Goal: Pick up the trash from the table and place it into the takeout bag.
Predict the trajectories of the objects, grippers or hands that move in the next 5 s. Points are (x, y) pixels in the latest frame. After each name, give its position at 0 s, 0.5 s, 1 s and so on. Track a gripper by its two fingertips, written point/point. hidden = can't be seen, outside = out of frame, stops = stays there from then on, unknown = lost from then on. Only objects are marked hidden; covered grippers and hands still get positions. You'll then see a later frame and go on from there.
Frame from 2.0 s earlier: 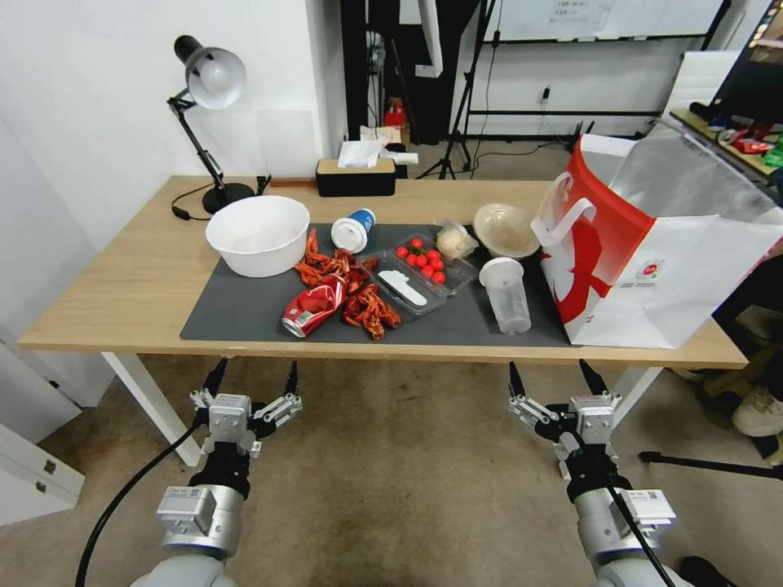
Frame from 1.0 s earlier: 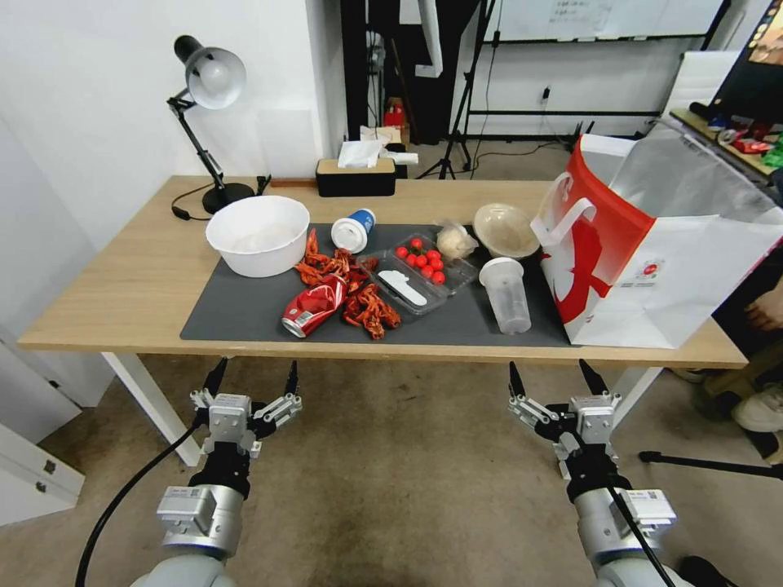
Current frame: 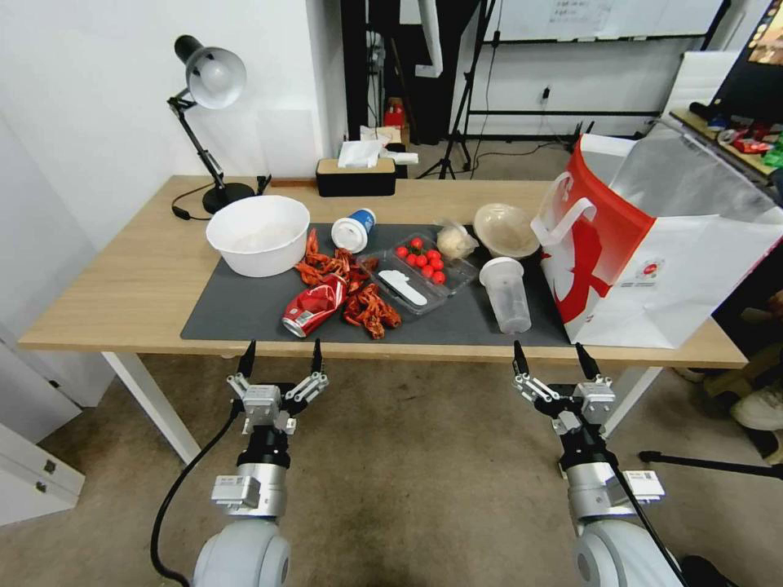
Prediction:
clear plastic cup: (507, 295) (507, 295) (507, 295) (507, 295) (507, 294) (509, 293) (493, 279) (575, 175) (714, 116) hidden hidden
robot's left gripper: (256, 342)/(317, 341) (252, 350)/(315, 351) (260, 352)/(321, 354) (249, 353)/(311, 355) (250, 354)/(312, 356) (251, 354)/(312, 357) (248, 354)/(310, 356) (240, 353)/(304, 355) stops
robot's right gripper: (579, 343)/(519, 341) (580, 321)/(520, 315) (556, 310)/(502, 304) (533, 315)/(483, 306) (535, 314)/(485, 304) (523, 311)/(494, 304) (510, 301)/(482, 299) (606, 178)/(567, 179) (731, 162)/(688, 153) (725, 177)/(653, 163) (660, 156)/(591, 151)

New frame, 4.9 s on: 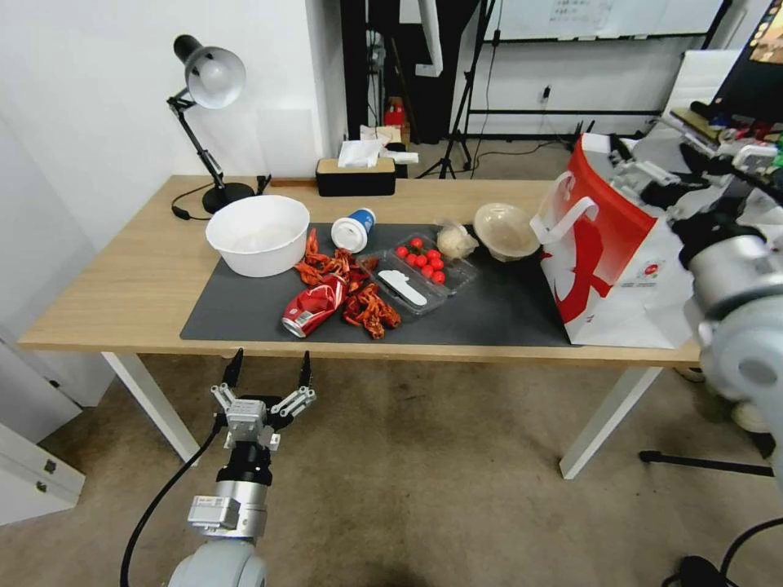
robot's left gripper: (244, 350)/(307, 353) (239, 354)/(302, 356) (247, 371)/(308, 375) (251, 374)/(311, 379) (254, 376)/(314, 381) (260, 370)/(320, 375) (263, 370)/(323, 376) (258, 367)/(318, 372) (255, 365)/(314, 369) stops
robot's right gripper: (687, 141)/(617, 132) (592, 294)/(527, 300) (574, 386)/(516, 388) (573, 377)/(514, 381) (551, 365)/(495, 366) (493, 288)/(439, 292) (495, 276)/(444, 272) (509, 238)/(459, 233) (510, 224)/(463, 231) (517, 210)/(471, 223) (516, 216)/(471, 232)

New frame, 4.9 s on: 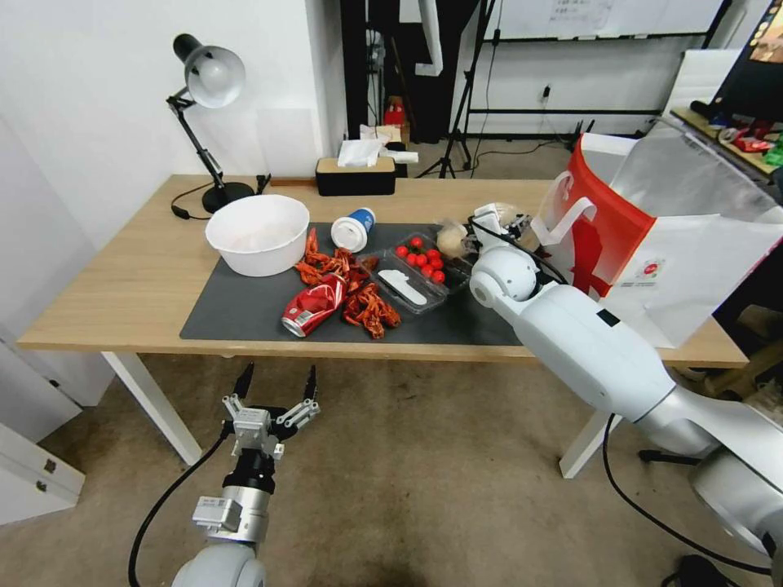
beige paper bowl: (507, 231) (507, 231) (507, 231) (505, 230) (502, 226) (499, 226) (498, 226) (498, 226) (498, 226) (503, 223) (523, 219)
robot's right gripper: (517, 215)/(472, 230) (520, 224)/(474, 239) (530, 243)/(485, 260) (535, 248)/(490, 267) (531, 243)/(487, 262) (535, 233)/(491, 254) (530, 235)/(487, 256) (520, 229)/(479, 251) (515, 237)/(481, 256) (501, 247)/(489, 253) (502, 239)/(501, 240)

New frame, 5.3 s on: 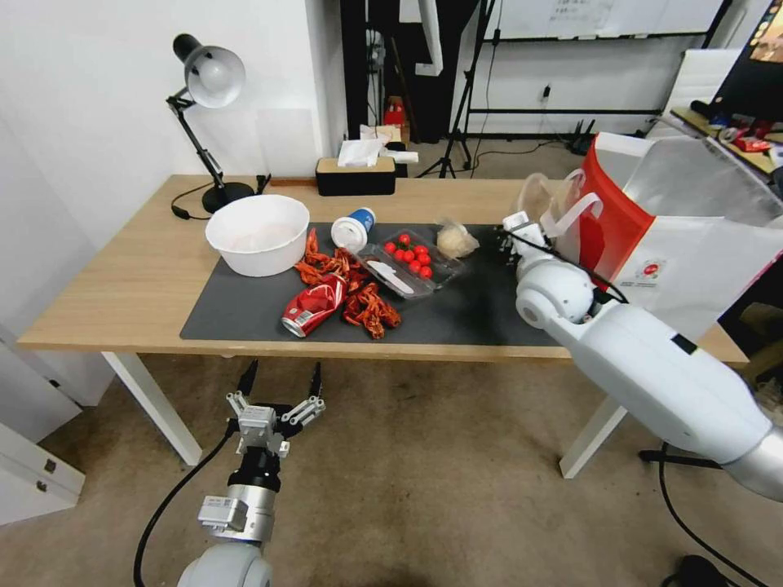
beige paper bowl: (536, 207) (536, 186) (497, 135) (659, 78) (662, 129) (632, 166) hidden hidden hidden hidden hidden
robot's left gripper: (258, 360)/(318, 364) (257, 361)/(317, 364) (255, 361)/(316, 364) (254, 359)/(314, 361) (254, 359)/(314, 362) (254, 358)/(315, 361) (249, 355)/(310, 358) (242, 356)/(304, 358) (245, 363)/(307, 366) stops
robot's right gripper: (516, 227)/(515, 228) (519, 208)/(518, 209) (489, 150)/(487, 151) (662, 75)/(659, 75) (677, 110)/(657, 109) (696, 124)/(632, 122) (644, 144)/(573, 141) (589, 280)/(529, 278) (577, 368)/(521, 364) (573, 380)/(517, 375) (551, 350)/(497, 347)

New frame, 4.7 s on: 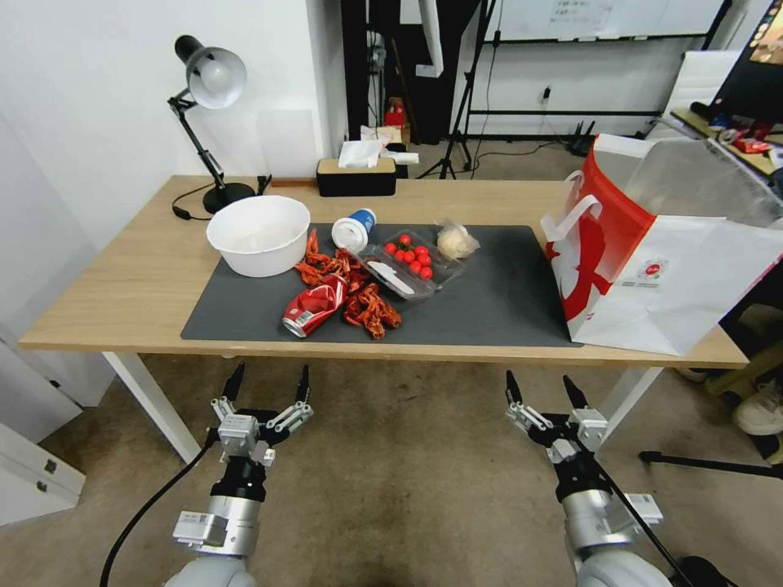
bun in plastic wrap: (455, 241) (455, 241) (455, 241) (455, 241) (455, 241) (455, 241) (455, 241) (456, 240) (470, 236) (485, 208) (482, 187)
robot's right gripper: (567, 377)/(512, 372) (530, 311)/(476, 311) (496, 256)/(447, 255) (485, 227)/(438, 223) (491, 221)/(446, 216) (483, 223)/(440, 219) (482, 236)/(441, 235) (482, 238)/(442, 238) (479, 237)/(461, 236) (480, 214)/(475, 214) (472, 190)/(467, 191)

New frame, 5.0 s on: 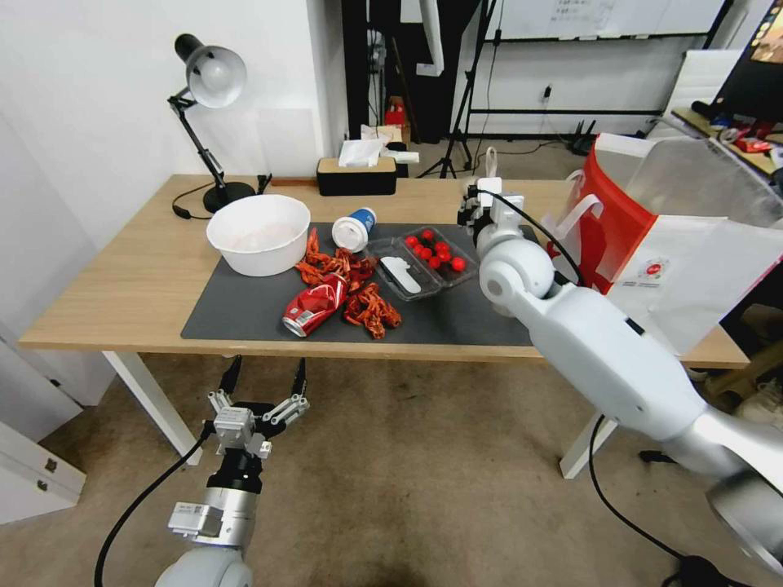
bun in plastic wrap: (482, 187) (532, 127) (594, 137) (657, 147) hidden hidden hidden hidden hidden hidden hidden
robot's left gripper: (242, 357)/(303, 360) (241, 358)/(301, 360) (245, 359)/(305, 362) (252, 359)/(312, 362) (249, 357)/(309, 360) (246, 355)/(307, 359) (238, 355)/(298, 358) (234, 356)/(295, 359) (236, 359)/(297, 362) (230, 328)/(291, 337) (247, 286)/(296, 317)
robot's right gripper: (472, 190)/(467, 191) (542, 128)/(536, 128) (667, 120)/(660, 119) (695, 143)/(653, 138) (702, 156)/(627, 147) (676, 139)/(602, 129) (588, 201)/(525, 197) (568, 317)/(510, 318) (588, 375)/(530, 370) (587, 373)/(529, 368) (571, 351)/(515, 350)

